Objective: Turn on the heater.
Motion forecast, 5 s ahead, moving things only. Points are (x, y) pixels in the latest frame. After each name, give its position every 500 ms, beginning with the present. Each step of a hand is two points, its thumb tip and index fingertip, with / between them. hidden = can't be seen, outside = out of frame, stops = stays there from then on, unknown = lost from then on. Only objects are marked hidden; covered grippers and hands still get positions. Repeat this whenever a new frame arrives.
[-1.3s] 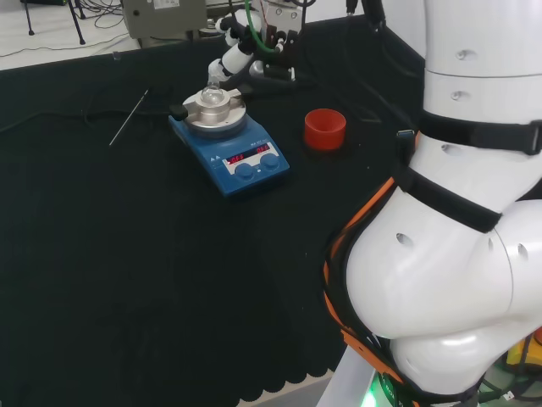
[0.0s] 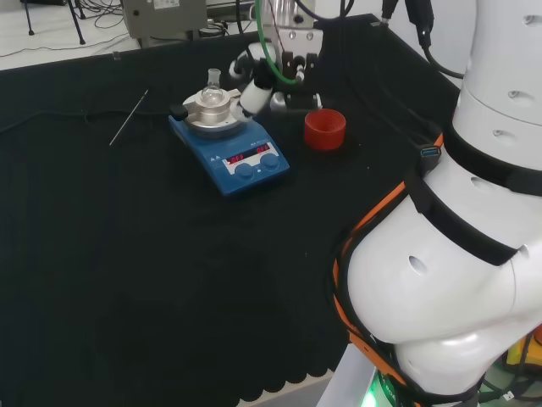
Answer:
five-fingered robot hand: (240, 114)/(235, 73) (250, 129)/(242, 97) (259, 143)/(248, 120) (265, 154)/(249, 134) (271, 165)/(250, 149) (271, 172)/(248, 156) (270, 176)/(246, 161) (270, 179)/(246, 164) stops

